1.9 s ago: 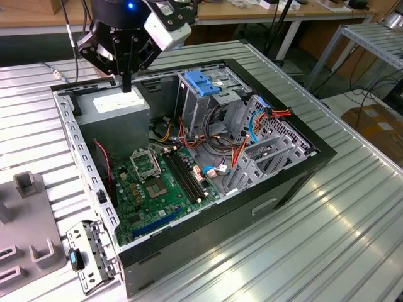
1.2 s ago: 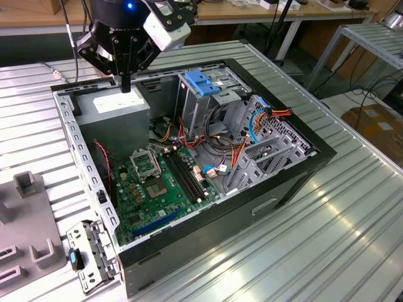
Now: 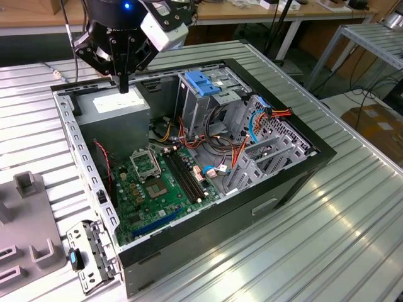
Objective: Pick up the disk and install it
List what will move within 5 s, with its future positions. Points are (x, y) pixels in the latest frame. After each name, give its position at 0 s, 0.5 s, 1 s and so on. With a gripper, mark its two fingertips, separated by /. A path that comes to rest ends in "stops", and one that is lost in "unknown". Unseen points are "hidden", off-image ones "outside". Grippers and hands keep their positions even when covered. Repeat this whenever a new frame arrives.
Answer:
gripper: (129, 93)/(128, 93) (127, 94)/(127, 94) (126, 94)/(126, 94) (125, 94)/(124, 94) (124, 94)/(123, 95) (123, 95)/(122, 95) (122, 95)/(121, 95) stops

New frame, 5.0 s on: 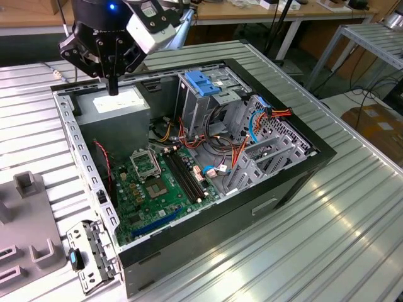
gripper: (119, 96)/(119, 96) (118, 96)/(118, 96) (118, 96)/(117, 96) (117, 96)/(116, 96) (114, 97)/(114, 97) (111, 98)/(111, 98) (111, 98)/(111, 98) (108, 98)/(108, 98) (106, 99)/(105, 99) (104, 99)/(103, 100) (102, 100)/(102, 100)

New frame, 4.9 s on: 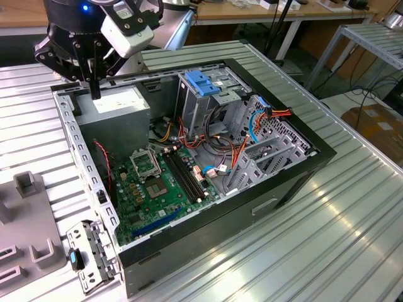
gripper: (102, 100)/(102, 100) (100, 100)/(100, 100) (98, 101)/(98, 101) (96, 101)/(96, 101) (93, 102)/(93, 102) (90, 103)/(90, 103) (88, 103)/(88, 103) (86, 104)/(85, 104) (83, 105)/(83, 105) (80, 105)/(80, 105) (77, 106)/(77, 106)

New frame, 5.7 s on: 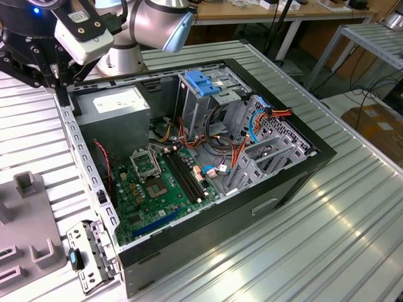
gripper: (73, 107)/(73, 107) (69, 108)/(69, 108) (66, 109)/(66, 109) (63, 110)/(63, 110) (60, 110)/(60, 111) (57, 111)/(57, 111) (54, 112)/(53, 112) (50, 113)/(50, 113) (47, 114)/(47, 114) (43, 115)/(43, 115) (40, 116)/(39, 116)

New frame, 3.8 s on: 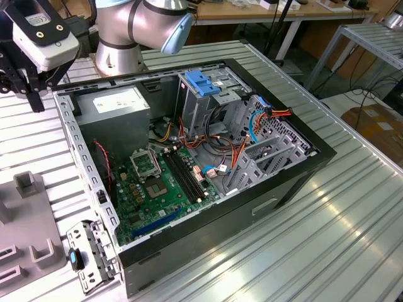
gripper: (48, 113)/(48, 114) (45, 114)/(45, 114) (41, 115)/(41, 115) (37, 116)/(37, 116) (33, 117)/(32, 117) (29, 118)/(29, 118) (24, 120)/(24, 120) (21, 120)/(20, 121) (17, 121)/(17, 122) (13, 123)/(12, 123) (9, 123)/(9, 124)

